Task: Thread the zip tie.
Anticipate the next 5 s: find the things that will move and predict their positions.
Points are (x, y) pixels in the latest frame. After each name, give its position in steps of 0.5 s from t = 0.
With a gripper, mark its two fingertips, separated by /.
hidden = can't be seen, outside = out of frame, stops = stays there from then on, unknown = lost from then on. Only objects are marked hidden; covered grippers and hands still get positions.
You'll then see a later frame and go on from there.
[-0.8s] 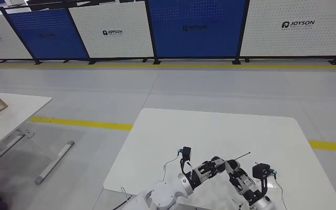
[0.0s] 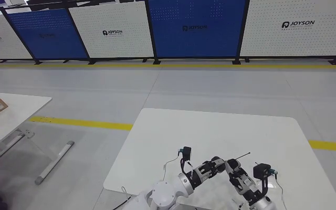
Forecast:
black zip tie: (236, 159) (236, 161) (235, 163) (235, 163) (235, 162) (234, 162) (234, 161) (232, 163) (230, 165) (228, 166) (225, 162)
robot's left gripper: (224, 159)/(224, 158) (224, 160)/(225, 159) (229, 162)/(229, 162) (229, 162)/(229, 162) (226, 160)/(226, 159) (224, 163)/(228, 158) (227, 161)/(227, 161) (228, 162)/(228, 162) (230, 163)/(230, 163) (231, 164)/(231, 164) (231, 165)/(231, 165)

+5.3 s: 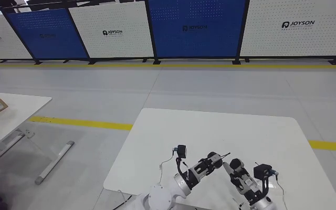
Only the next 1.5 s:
black zip tie: (221, 157) (209, 151) (206, 150) (203, 149)
robot's left gripper: (220, 154)/(220, 154) (207, 148)/(207, 148) (201, 146)/(201, 146) (201, 146)/(201, 146)
robot's right gripper: (223, 163)/(231, 160) (270, 157)/(282, 160) (302, 156)/(305, 164) (302, 156)/(305, 164)

